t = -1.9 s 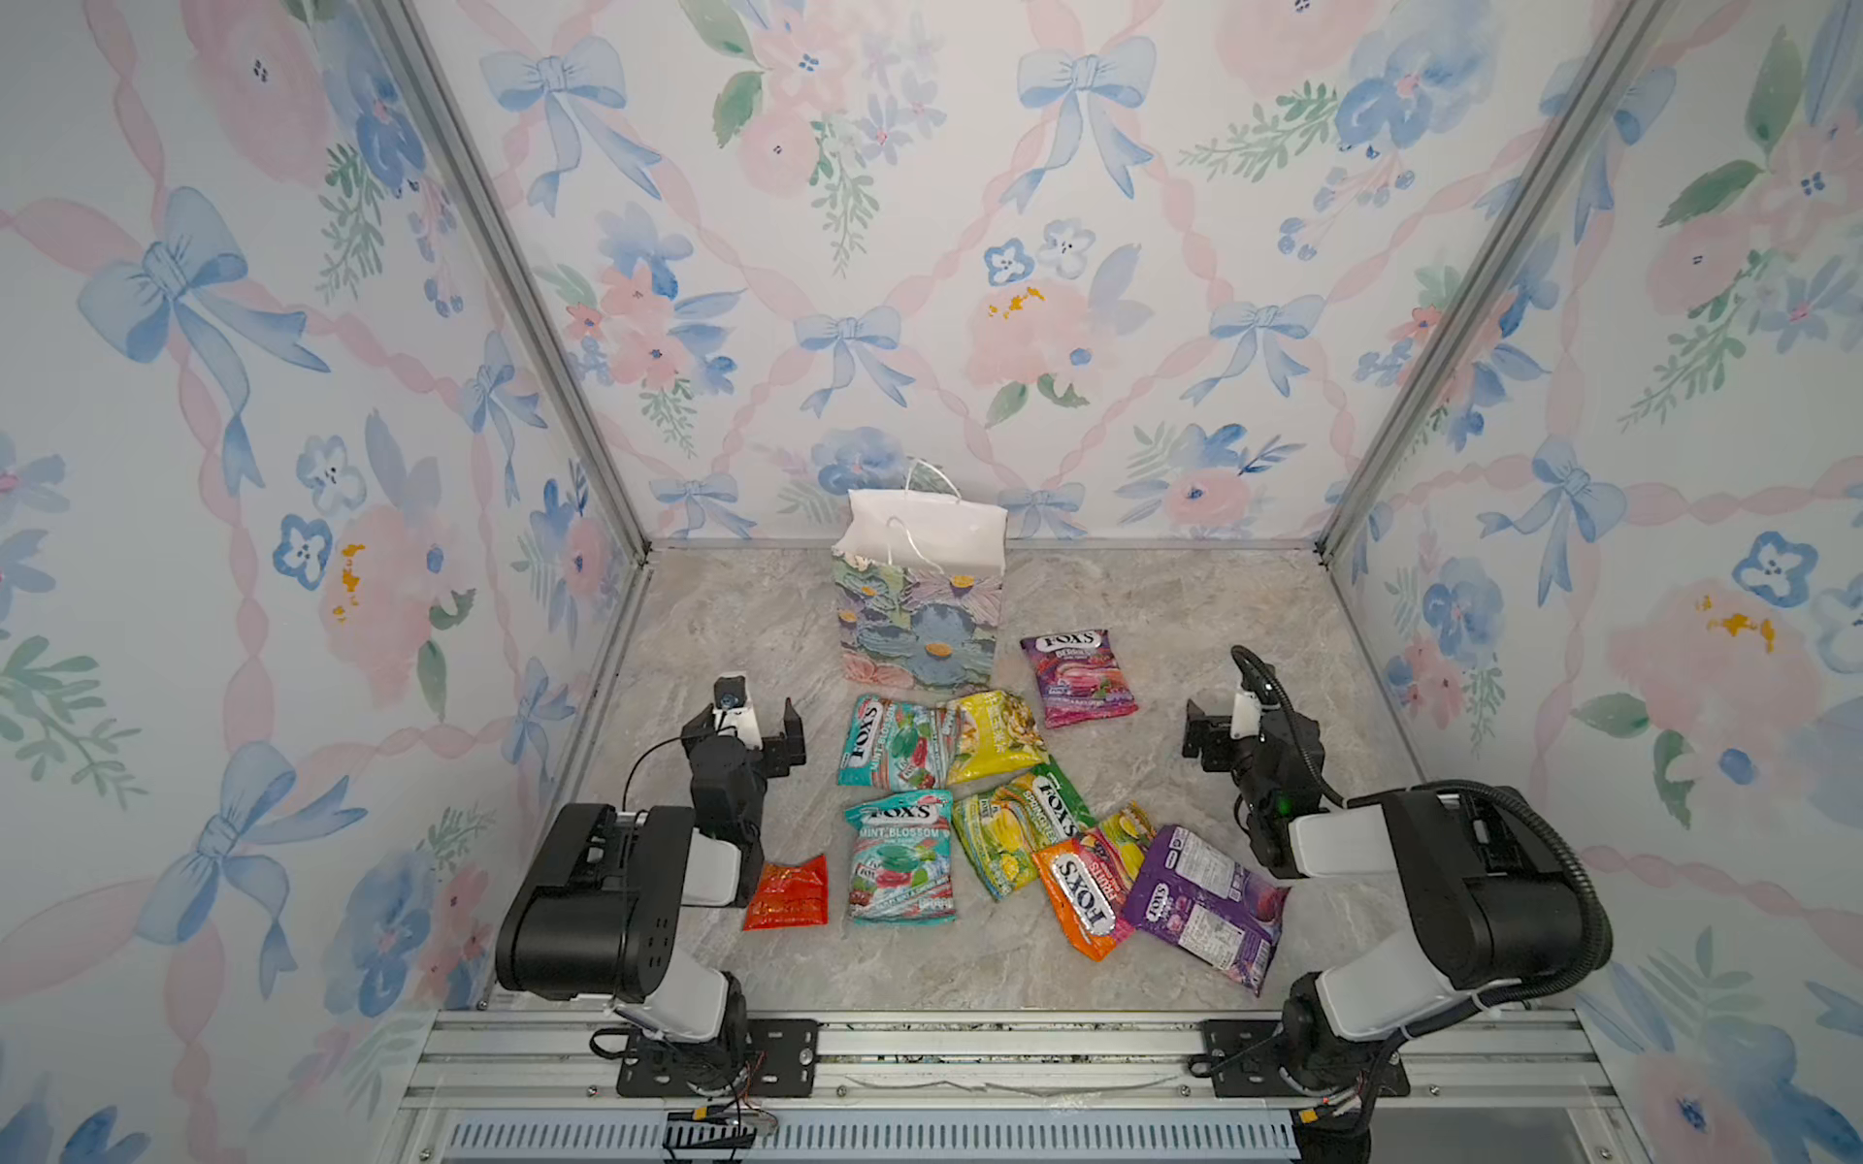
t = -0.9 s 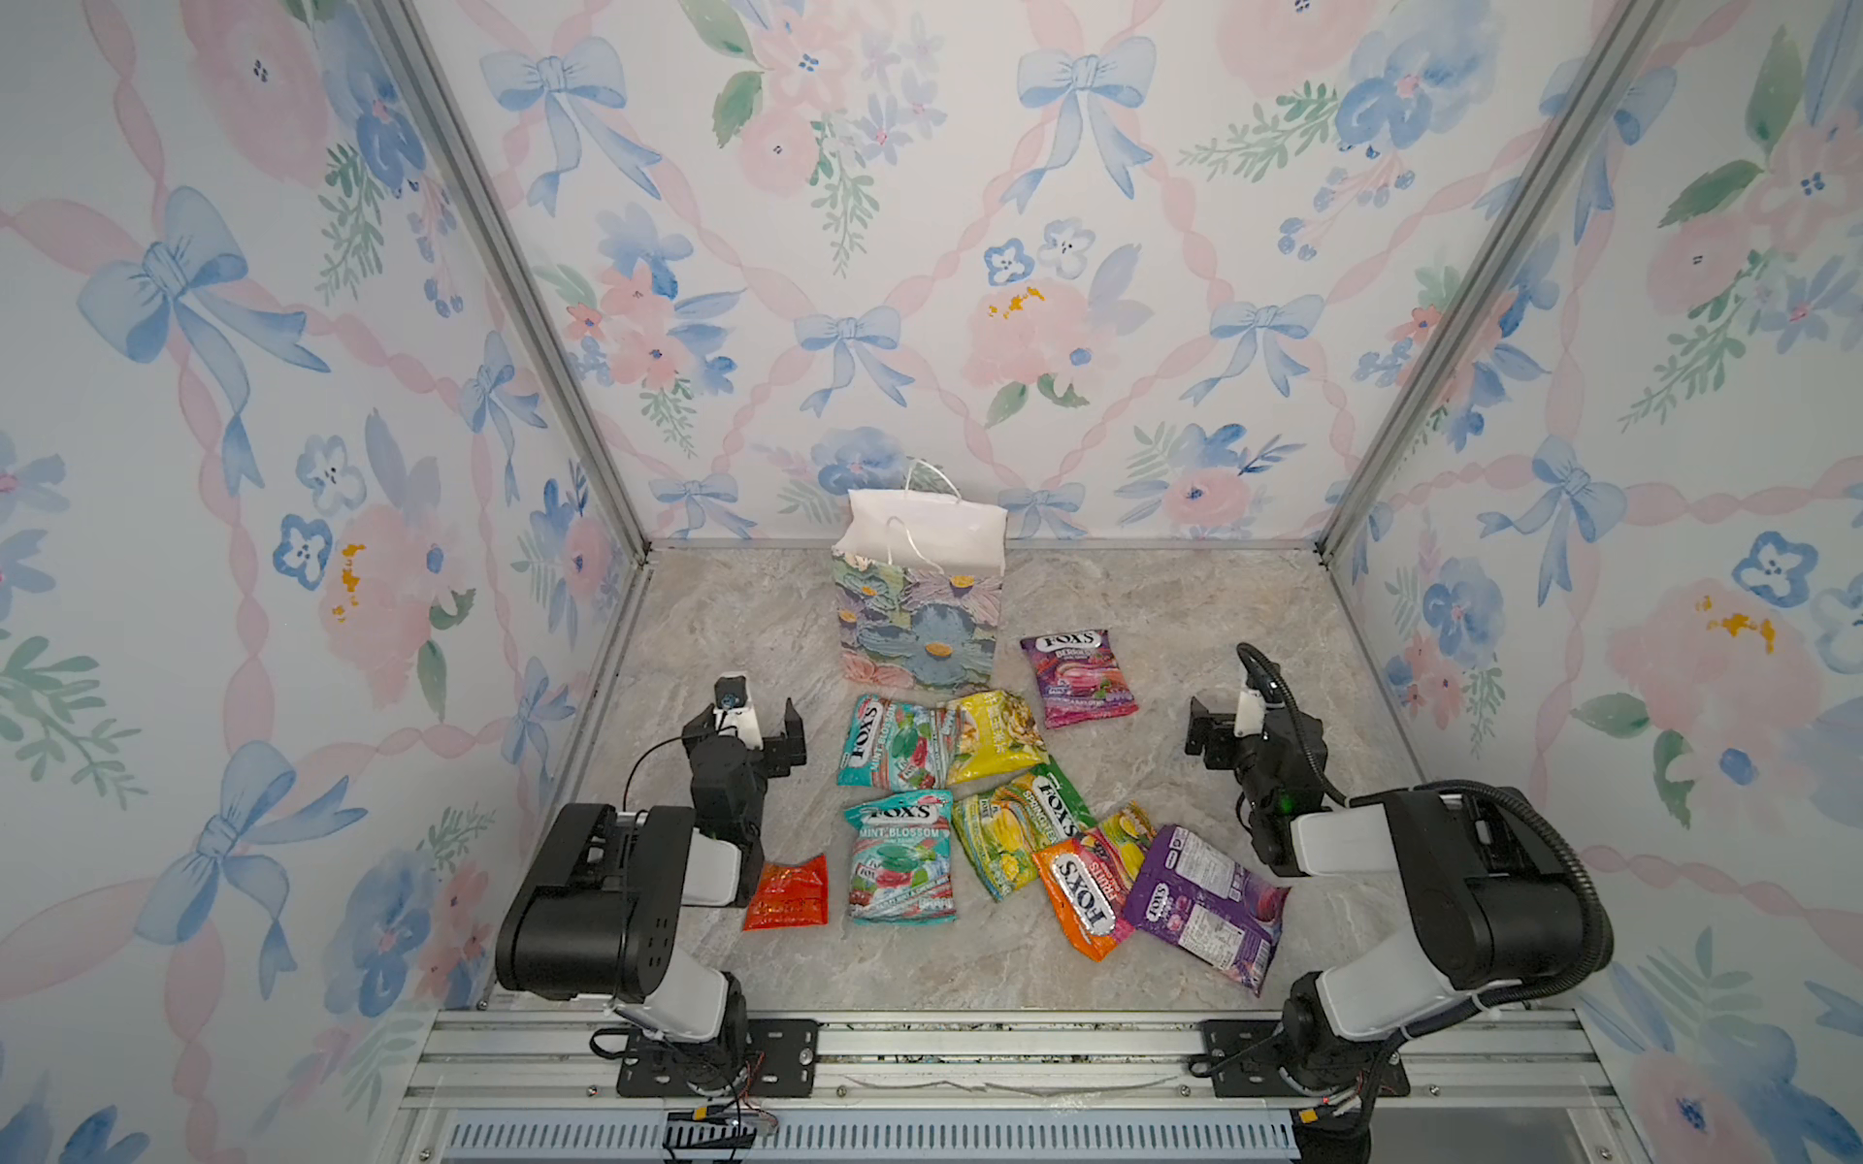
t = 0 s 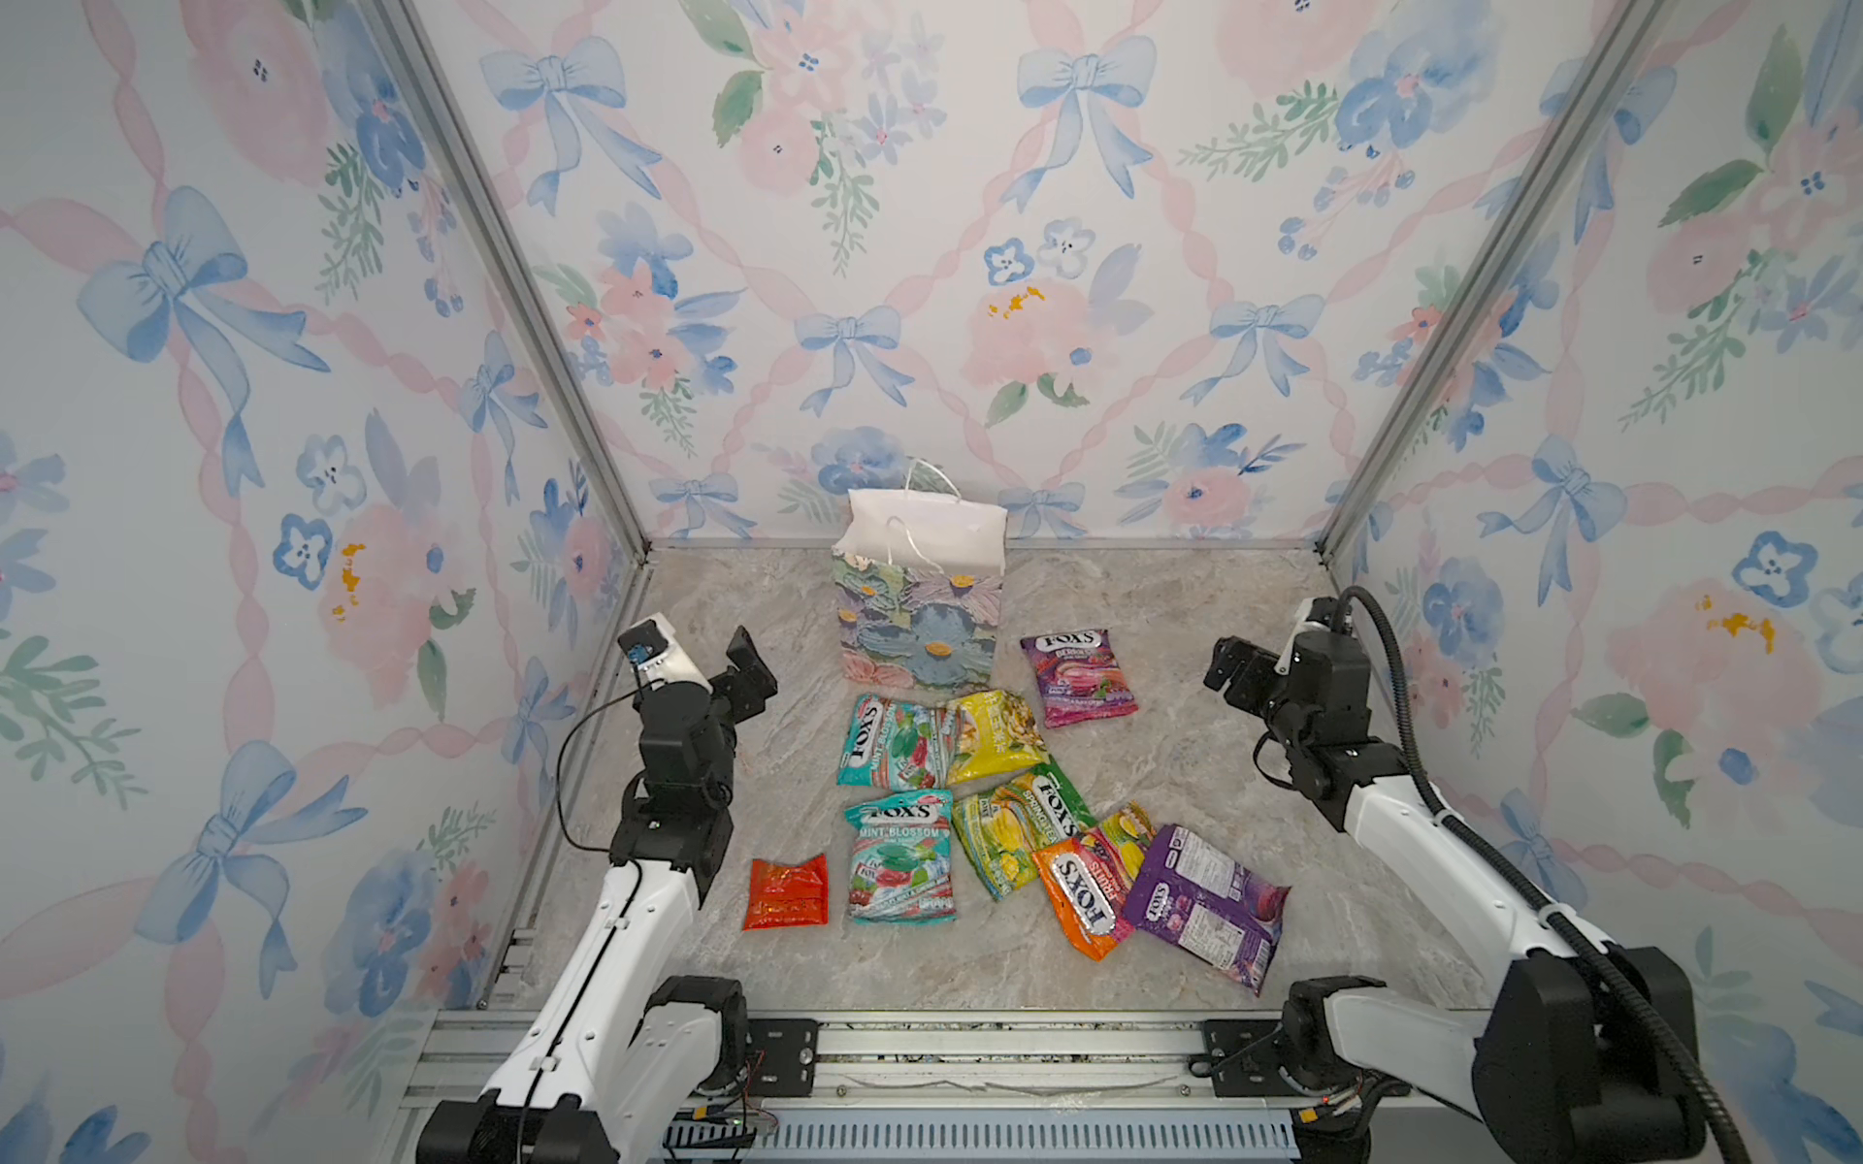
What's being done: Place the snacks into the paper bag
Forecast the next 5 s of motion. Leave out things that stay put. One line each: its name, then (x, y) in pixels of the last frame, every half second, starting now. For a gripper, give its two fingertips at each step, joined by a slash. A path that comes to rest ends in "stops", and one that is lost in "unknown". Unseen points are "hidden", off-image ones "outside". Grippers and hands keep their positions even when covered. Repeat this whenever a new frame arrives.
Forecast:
floral paper bag: (920, 591) (920, 591) (920, 591) (919, 591) (899, 596) (827, 621) (782, 656) (766, 672) stops
robot's left gripper: (678, 657)/(739, 628) (752, 525)/(804, 518) (819, 502)/(853, 499) (832, 510)/(861, 511) (829, 521)/(829, 521) (730, 572)/(730, 572) (702, 633)/(702, 633) (666, 650)/(733, 626) (650, 563)/(723, 549) (653, 563)/(721, 554) (664, 576)/(712, 569)
robot's right gripper: (1219, 645)/(1286, 673) (1152, 672)/(1219, 684) (1137, 688)/(1203, 694) (1129, 694)/(1195, 699) (1124, 698)/(1188, 702) (1110, 707)/(1173, 709) (1093, 701)/(1154, 702) (1086, 695)/(1146, 698) stops

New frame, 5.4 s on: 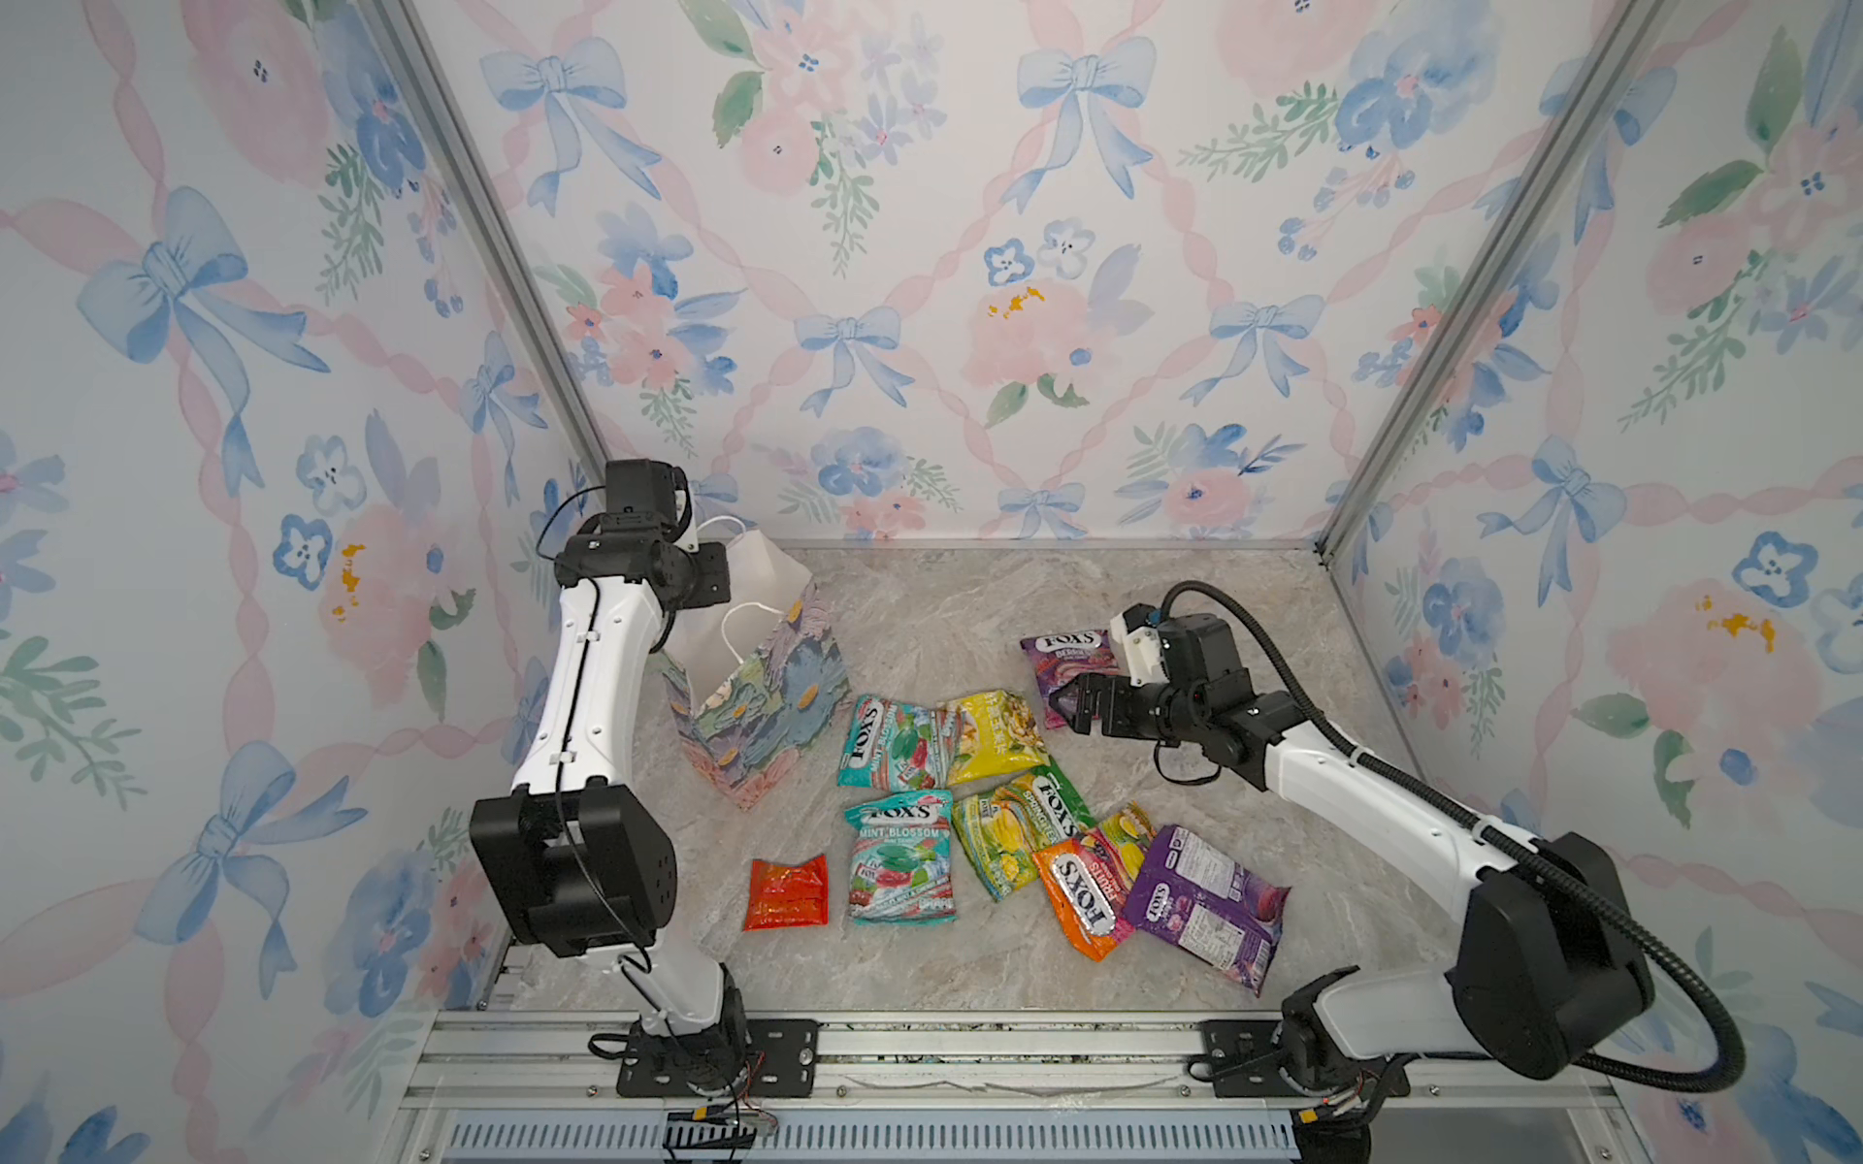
floral paper bag: (754, 663) (777, 646) (783, 643) (783, 643) (785, 643) (786, 643) (796, 642) (807, 640) (819, 642) stops
teal Fox's candy packet: (899, 858) (899, 858) (899, 858) (899, 858) (898, 851) (909, 833) (951, 730) (988, 618) (992, 519) (951, 453) (881, 456)
robot's left gripper: (698, 574)/(706, 572) (713, 576)/(714, 576) (716, 576)/(716, 576) (721, 577)/(721, 577) (722, 576)/(722, 576) (724, 575)/(724, 575) (736, 572)/(736, 572) (760, 570)/(760, 570) (776, 572)/(776, 572) stops
robot's right gripper: (1051, 700)/(1107, 706) (997, 748)/(1047, 749) (942, 818)/(984, 816) (922, 839)/(962, 842) (918, 837)/(939, 841) (936, 802)/(937, 803) (968, 717)/(969, 717) (1004, 597)/(1005, 597) (997, 500)/(998, 500) (964, 422)/(965, 422) (869, 443)/(870, 442)

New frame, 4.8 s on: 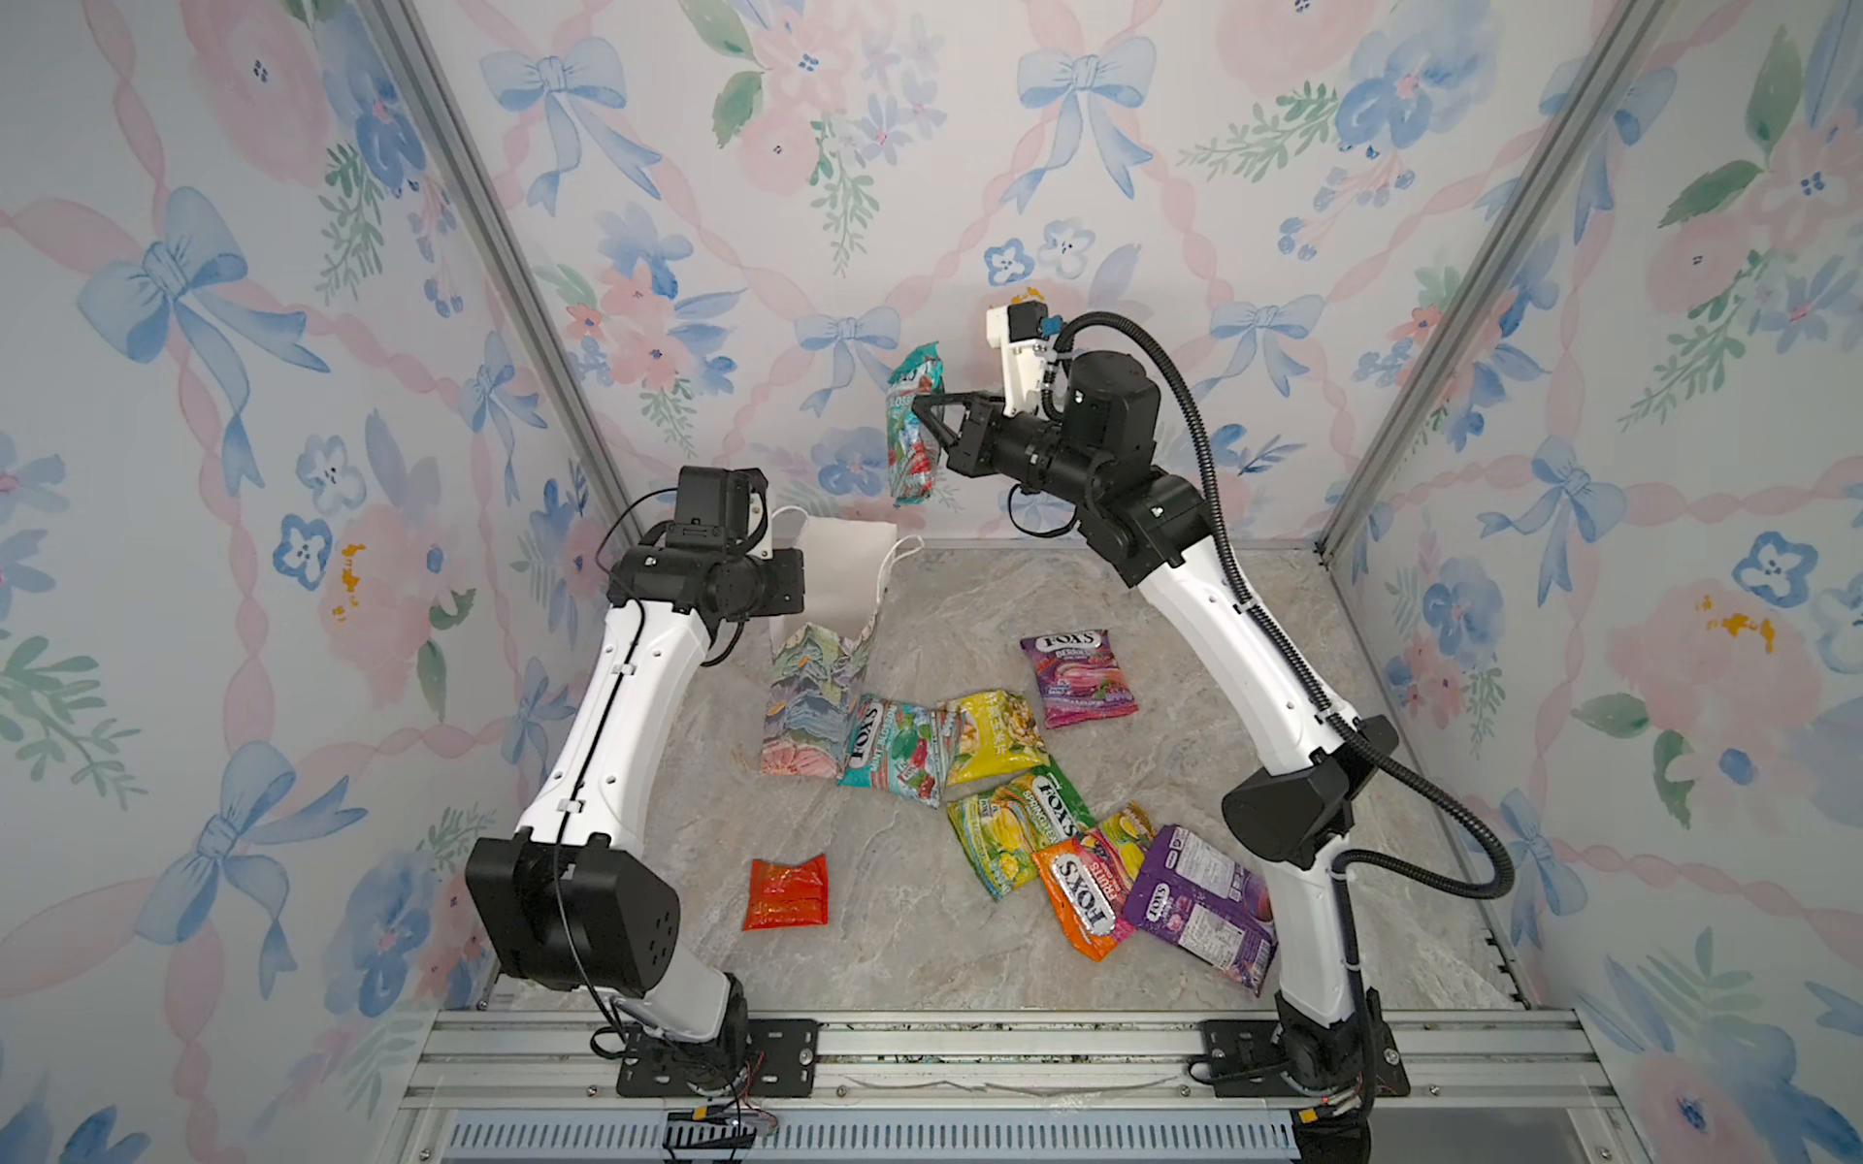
teal Fox's candy packet: (914, 425) (844, 492) (844, 570) (832, 591) (826, 592) (810, 597) (801, 599) hidden hidden hidden hidden
robot's left gripper: (788, 579)/(788, 579) (785, 577)/(785, 577) (780, 579)/(780, 579) (776, 581)/(776, 581) (775, 582)/(775, 582) (767, 585)/(767, 585) (760, 589)/(760, 589) (756, 589)/(756, 589) (749, 592)/(749, 592) stops
robot's right gripper: (915, 403)/(916, 403) (847, 472)/(848, 471) (846, 544)/(847, 544) (831, 570)/(832, 569) (819, 567)/(821, 567) (797, 567)/(798, 568) (795, 568)/(799, 569) (790, 565)/(820, 569) (840, 579)/(872, 574) (996, 767)/(1042, 758) (982, 778)/(1022, 781)

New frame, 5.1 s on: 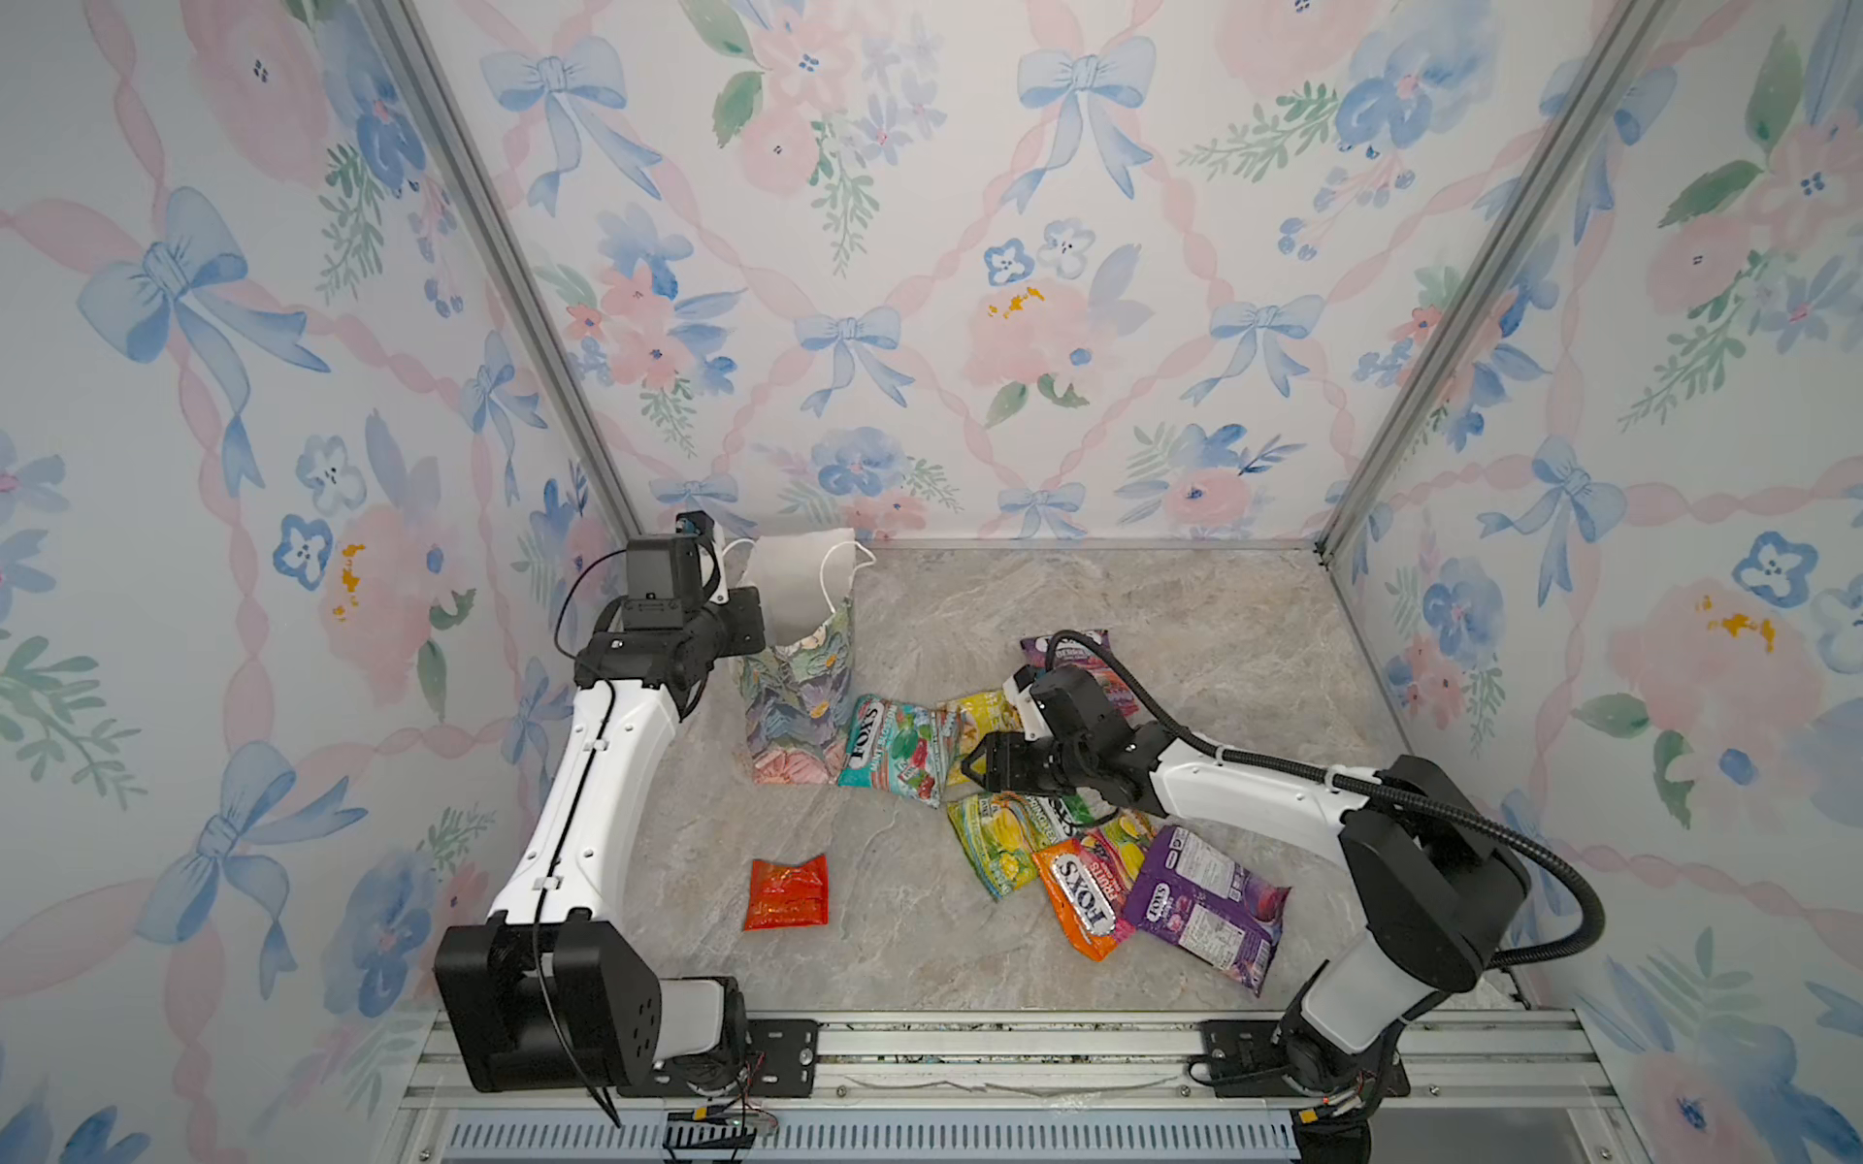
floral paper bag: (798, 658) (796, 658) (795, 658) (799, 658) (814, 658) (827, 658) (835, 658) (835, 661) stops
teal Fox's candy packet: (894, 748) (894, 748) (892, 748) (907, 736) (968, 693) (1004, 625) (1000, 528) (932, 525) (865, 601) (854, 630) (847, 647)
robot's left gripper: (741, 604)/(741, 604) (736, 604)/(736, 604) (738, 603)/(738, 603) (744, 603)/(744, 603) (772, 592)/(772, 592) (783, 587)/(783, 587) stops
robot's right gripper: (965, 766)/(1003, 771) (928, 752)/(963, 758) (919, 752)/(940, 759) (934, 739)/(935, 740) (996, 666)/(997, 666) (1020, 614)/(1022, 614) (1008, 519)/(1010, 519) (903, 519)/(905, 519) (863, 588)/(865, 588) (833, 616)/(834, 616) (813, 607)/(814, 607)

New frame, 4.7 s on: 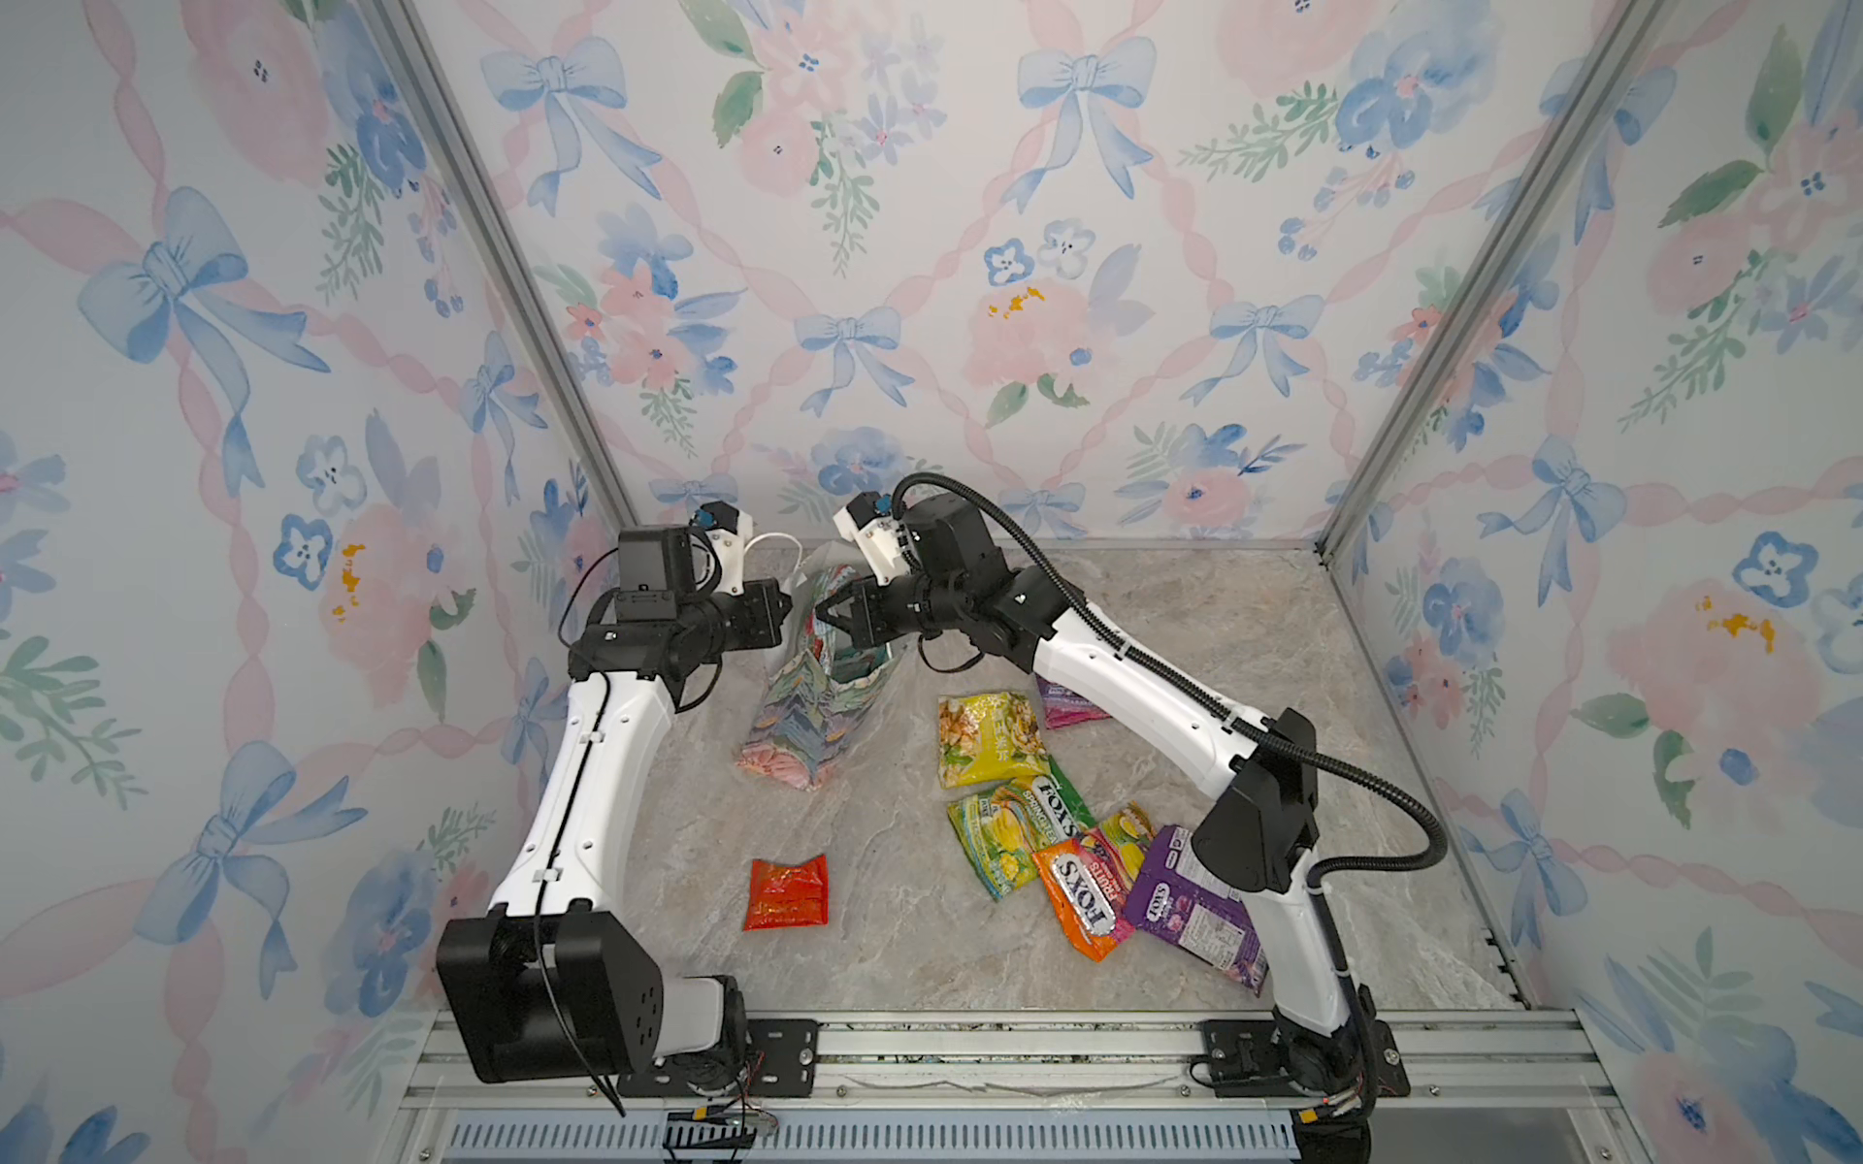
teal Fox's candy packet: (847, 643) (847, 649) (832, 684) (817, 687) stops
purple snack packet: (1205, 905) (1205, 905) (1205, 905) (1205, 905) (1205, 905) (1205, 905) (1142, 860) (1127, 848) (1127, 843) (1128, 827) (1117, 760)
yellow snack packet: (990, 739) (990, 739) (990, 739) (990, 739) (990, 739) (990, 739) (970, 724) (954, 714) stops
green Fox's candy packet: (1022, 826) (1022, 826) (1022, 826) (1022, 826) (1022, 826) (1022, 826) (984, 821) stops
orange Fox's candy packet: (1109, 879) (1109, 879) (1109, 879) (1109, 879) (1109, 879) (1109, 879) (1051, 851) (1037, 844) stops
robot's right gripper: (817, 612)/(819, 611) (812, 610)/(825, 606) (843, 588)/(888, 570) (1019, 661)/(1073, 651) (1106, 784)/(1175, 789) (1160, 870)/(1235, 897) (1091, 824)/(1155, 852) (1119, 804)/(1181, 828) (1143, 861)/(1200, 887) (1160, 852)/(1168, 856) (1163, 769)/(1169, 770)

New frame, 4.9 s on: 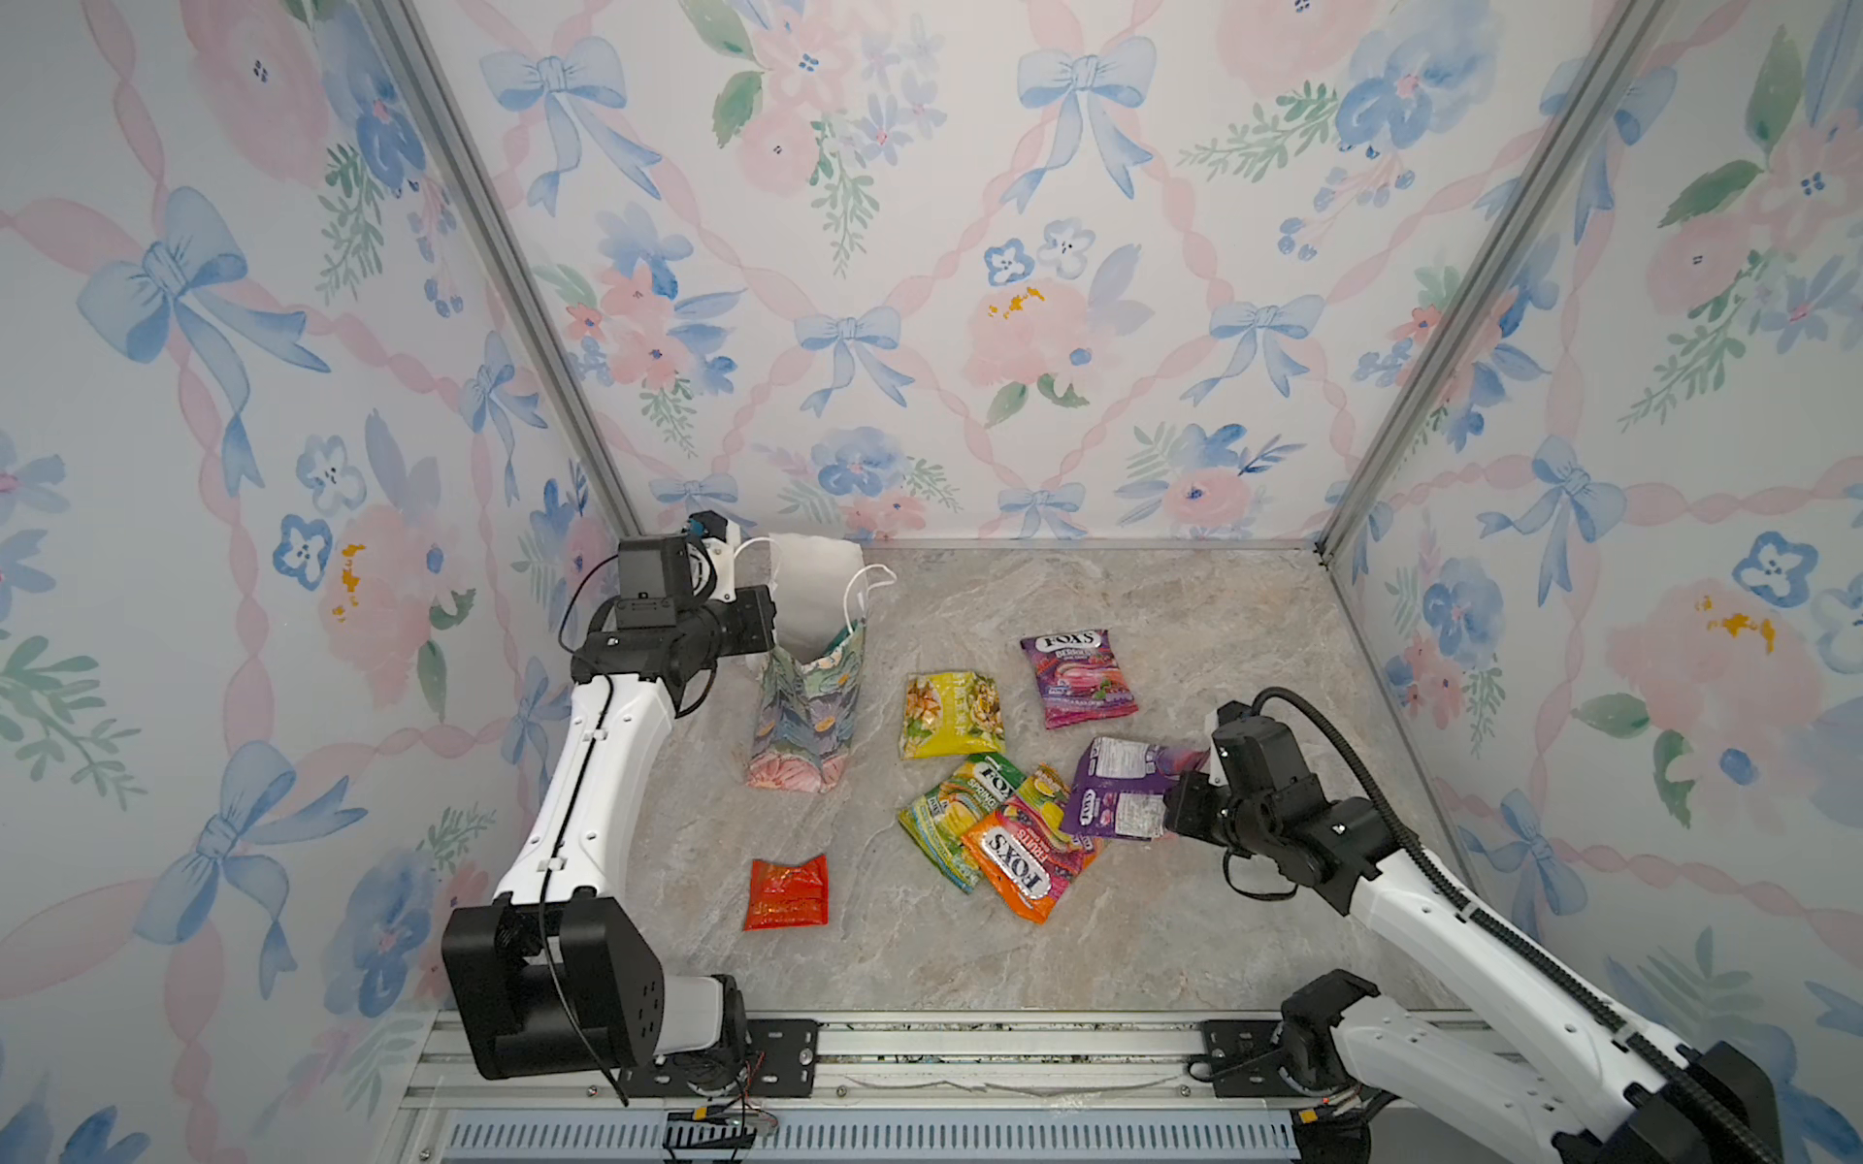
floral paper bag: (809, 661) (811, 661) (824, 661) stops
purple snack packet: (1132, 789) (1076, 682) (1022, 576) (956, 518) (917, 499) (909, 528) (899, 582) (883, 615) (869, 632) (850, 660) (842, 663)
robot's left gripper: (773, 603)/(773, 603) (774, 603)/(774, 603) (793, 600)/(793, 600) (818, 599)/(818, 599) (822, 600)/(822, 600) (820, 600)/(820, 600) (812, 598)/(812, 598) (807, 595)/(807, 595) (804, 596)/(804, 596) stops
robot's right gripper: (1168, 797)/(1173, 799) (1118, 689)/(1124, 689) (1052, 581)/(1058, 579) (1007, 496)/(1012, 493) (956, 490)/(961, 487) (949, 512)/(954, 507) (934, 567)/(938, 562) (910, 612)/(912, 606) (879, 622)/(887, 604) (861, 562)/(918, 502) (1056, 617)/(1126, 591)

